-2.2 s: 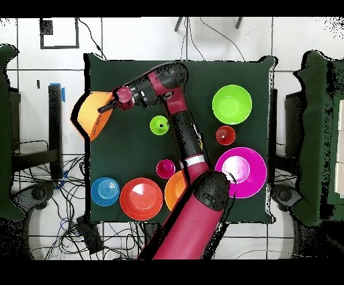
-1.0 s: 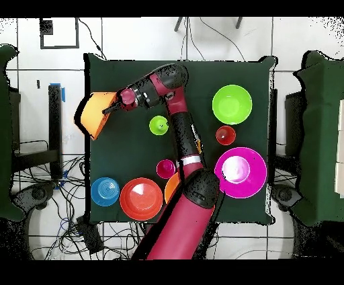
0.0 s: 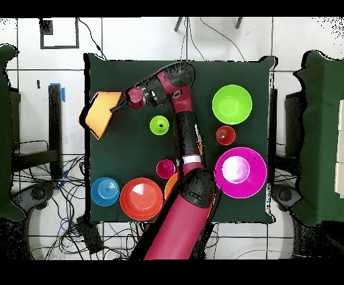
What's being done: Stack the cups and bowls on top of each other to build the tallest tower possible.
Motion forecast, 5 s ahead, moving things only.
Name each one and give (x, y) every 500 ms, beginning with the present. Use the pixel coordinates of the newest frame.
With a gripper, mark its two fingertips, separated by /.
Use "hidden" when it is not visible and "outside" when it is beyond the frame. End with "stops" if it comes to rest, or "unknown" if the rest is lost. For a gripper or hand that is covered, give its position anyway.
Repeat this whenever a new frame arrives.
deep orange bowl: (102, 113) (102, 112) (104, 113) (107, 114) (109, 115) (109, 115) (109, 115) (113, 117) (116, 117) (117, 118) (119, 119)
gripper: (112, 111)/(112, 111) (112, 110)/(112, 110) (113, 111)/(113, 111) (115, 113)/(115, 113) (116, 112)/(116, 112) (116, 112)/(116, 112) (117, 112)/(117, 112) (121, 113)/(121, 113) (125, 115)/(125, 115) (126, 115)/(126, 115) (132, 118)/(132, 118)

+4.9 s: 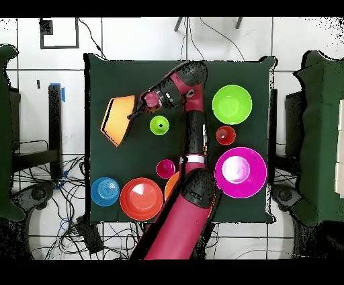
deep orange bowl: (118, 119) (124, 121) (129, 120) (136, 122) (138, 122) (137, 124) (137, 127) (139, 126) (142, 124) (144, 121) (145, 120)
gripper: (130, 118)/(130, 118) (138, 119)/(138, 119) (139, 115)/(139, 116) (137, 114)/(137, 115) (136, 114)/(137, 115) (135, 115)/(137, 116) (135, 117)/(139, 118) (139, 113)/(143, 113) (141, 111)/(146, 111) (144, 109)/(149, 109) (144, 107)/(149, 106)

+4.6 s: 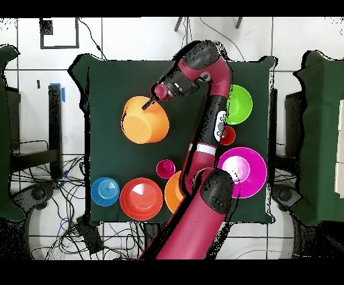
deep orange bowl: (145, 120) (145, 119) (146, 118) (148, 117) (151, 117) (151, 117) (154, 113) (161, 104) (167, 101) (168, 103) (169, 111)
green cup: hidden hidden hidden hidden hidden hidden hidden hidden (185, 103) (199, 107) (203, 108)
gripper: (144, 107)/(149, 107) (144, 106)/(149, 106) (146, 104)/(148, 104) (148, 104)/(149, 104) (147, 105)/(152, 104) (150, 107)/(154, 107) (148, 102)/(153, 101) (151, 80)/(158, 79) (157, 78)/(164, 75) (156, 82)/(163, 79) (156, 90)/(163, 88)

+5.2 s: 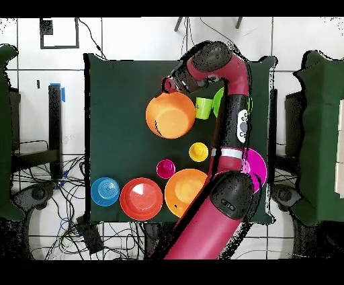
deep orange bowl: (170, 115) (170, 121) (169, 126) (167, 124) (170, 126) (173, 128) (173, 128) (173, 128) (173, 128) hidden (173, 128)
gripper: (157, 95)/(163, 93) (154, 104)/(160, 103) (154, 104)/(154, 104) (154, 102)/(154, 102) (153, 103)/(158, 103) (152, 100)/(158, 99) (156, 80)/(163, 78) (161, 73)/(171, 68) (150, 71)/(164, 66) (123, 83)/(138, 80) (137, 80)/(152, 81)

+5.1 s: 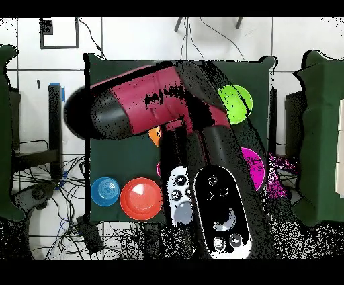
gripper: (145, 82)/(160, 83) (170, 92)/(184, 95) (176, 99)/(189, 102) (174, 110)/(187, 113) (174, 130)/(186, 134) (179, 142)/(190, 147) (186, 147)/(195, 153) (187, 153)/(196, 159) (188, 157)/(196, 164) (186, 157)/(194, 164) (182, 155)/(188, 163)

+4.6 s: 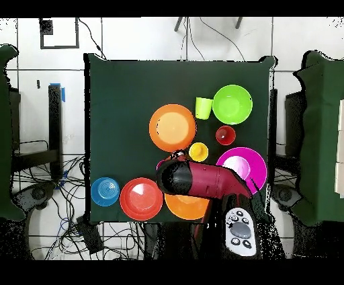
gripper: (186, 156)/(194, 164) (181, 155)/(188, 163) (183, 157)/(190, 165) (187, 160)/(193, 169) (187, 161)/(194, 170) (189, 160)/(195, 169) (190, 160)/(195, 168) (189, 161)/(195, 169) (195, 156)/(201, 165) (199, 154)/(205, 163) (189, 153)/(195, 163)

